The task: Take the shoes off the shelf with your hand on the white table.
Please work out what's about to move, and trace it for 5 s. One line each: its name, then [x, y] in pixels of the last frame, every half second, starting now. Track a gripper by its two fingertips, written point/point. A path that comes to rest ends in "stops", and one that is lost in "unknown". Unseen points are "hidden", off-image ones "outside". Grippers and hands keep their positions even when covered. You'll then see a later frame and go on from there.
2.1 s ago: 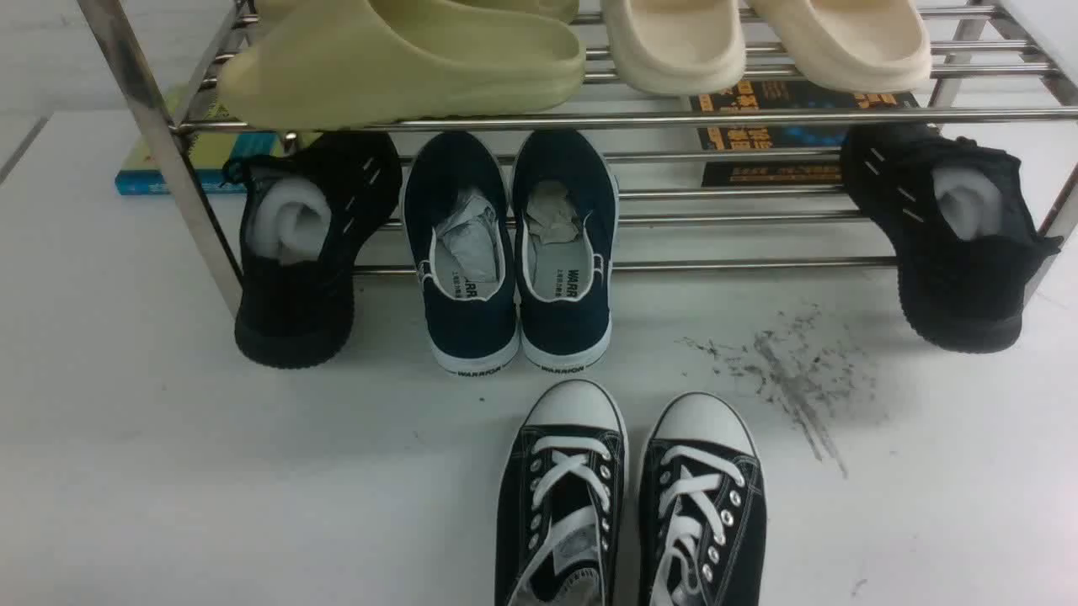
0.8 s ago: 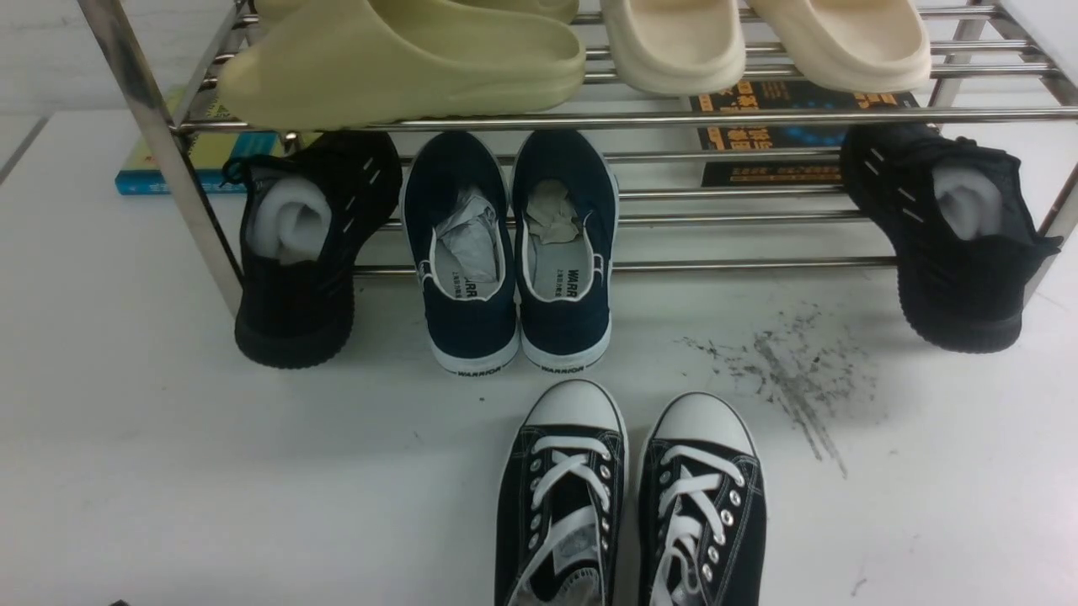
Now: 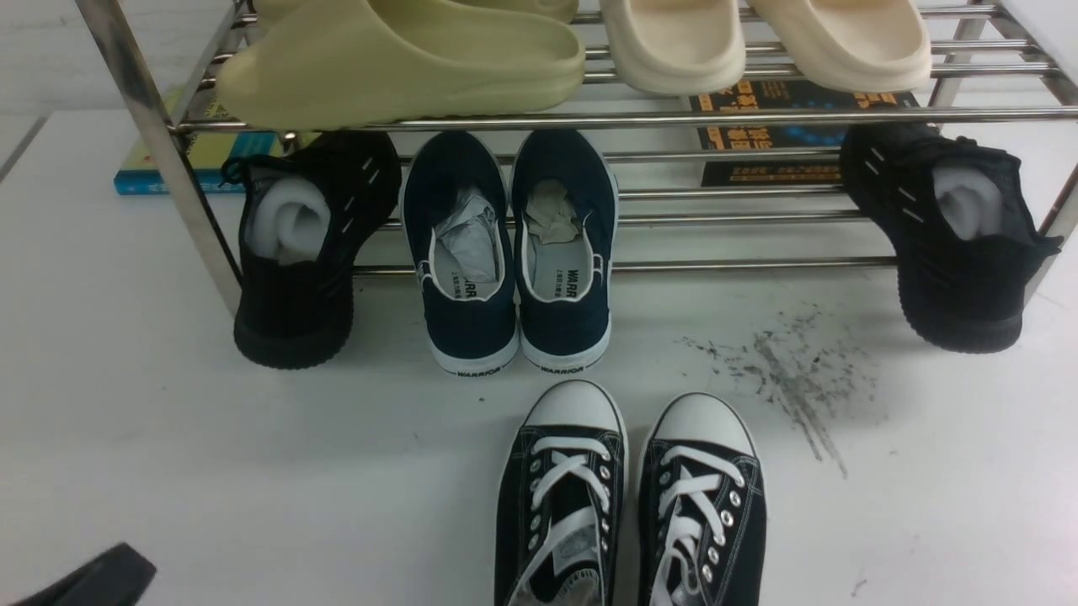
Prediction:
navy slip-on shoe: [460, 253] [460, 253] [460, 253] [460, 253] [460, 255] [461, 259] [437, 291] [399, 323] [283, 529] [278, 505] [270, 506]
robot's left gripper: [111, 586]/[119, 575] [214, 460]/[216, 459] [363, 289]/[393, 285] [377, 280]/[448, 268] [396, 266]/[457, 257] [423, 276]/[431, 275] [415, 275]/[421, 274] [330, 278]/[339, 277] [154, 595]/[164, 593] [200, 571]/[208, 568] [203, 578]/[211, 575]

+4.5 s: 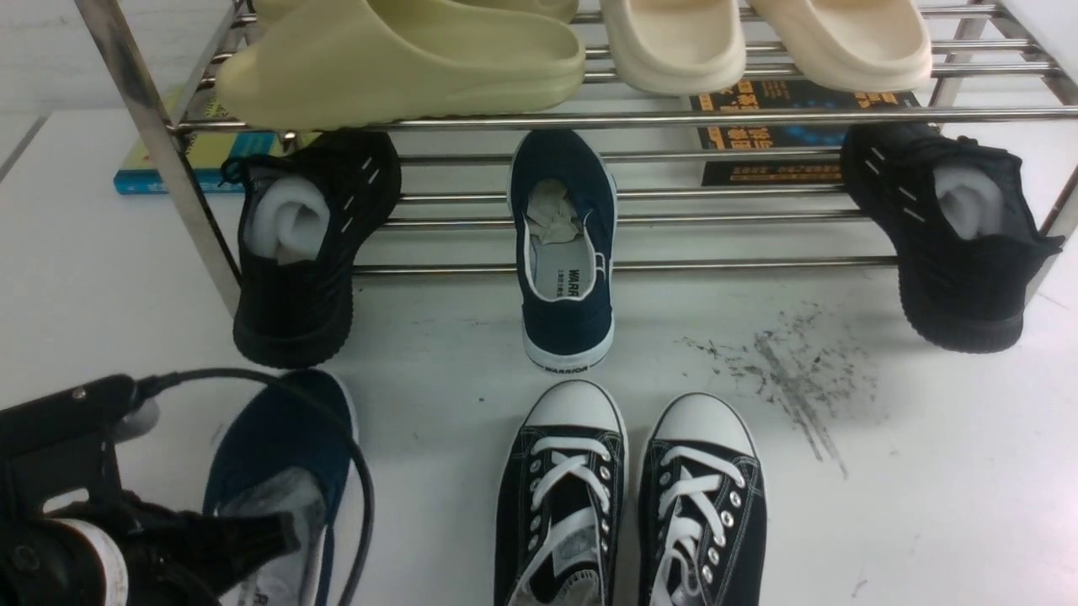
navy slip-on shoe: [564, 249] [564, 249] [564, 249] [564, 249] [564, 249] [564, 249] [564, 249] [557, 253] [549, 257] [499, 341] [447, 440]
robot's left gripper: [200, 571]/[208, 568] [203, 578]/[211, 575] [192, 580]/[202, 577] [137, 589]/[206, 565] [160, 434]/[185, 426] [384, 464]/[392, 462] [498, 291]/[555, 281] [512, 279]/[564, 268] [514, 269]/[518, 268] [390, 377]/[395, 376] [352, 547]/[357, 545]

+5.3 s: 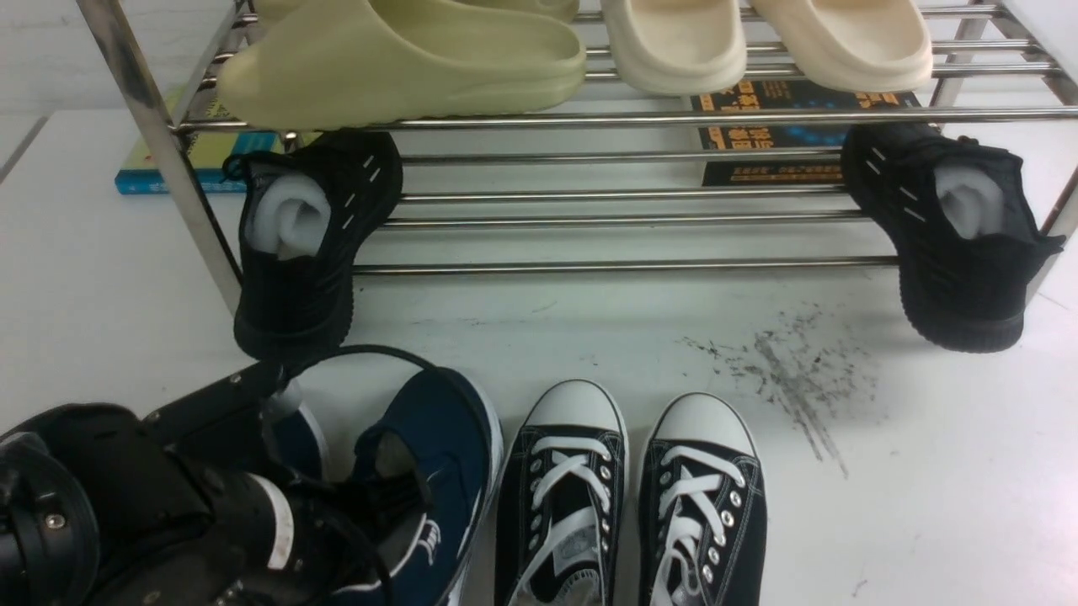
robot's left gripper: [351, 555]/[356, 553] [324, 558]/[387, 533] [170, 497]/[213, 495] [76, 491]/[76, 491] [106, 509]/[107, 509] [158, 580]/[161, 581] outside outside stops

